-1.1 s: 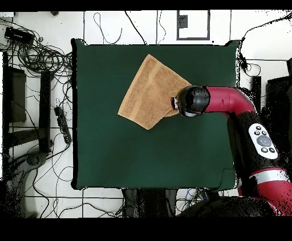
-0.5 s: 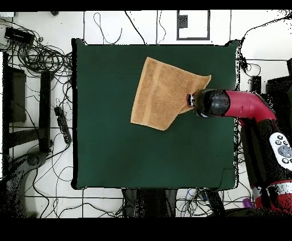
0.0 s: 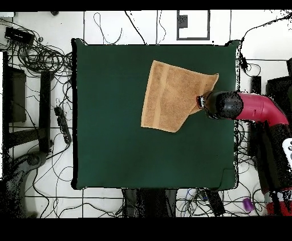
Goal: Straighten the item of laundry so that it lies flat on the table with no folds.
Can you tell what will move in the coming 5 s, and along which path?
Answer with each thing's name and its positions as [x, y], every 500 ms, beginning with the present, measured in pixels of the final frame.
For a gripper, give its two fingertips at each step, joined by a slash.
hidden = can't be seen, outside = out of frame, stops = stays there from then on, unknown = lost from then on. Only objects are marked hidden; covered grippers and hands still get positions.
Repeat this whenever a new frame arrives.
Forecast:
gripper: [205, 98]/[205, 98] [204, 95]/[204, 95] [204, 95]/[204, 95] [203, 95]/[203, 95] [199, 93]/[199, 93] [197, 93]/[197, 93] stops

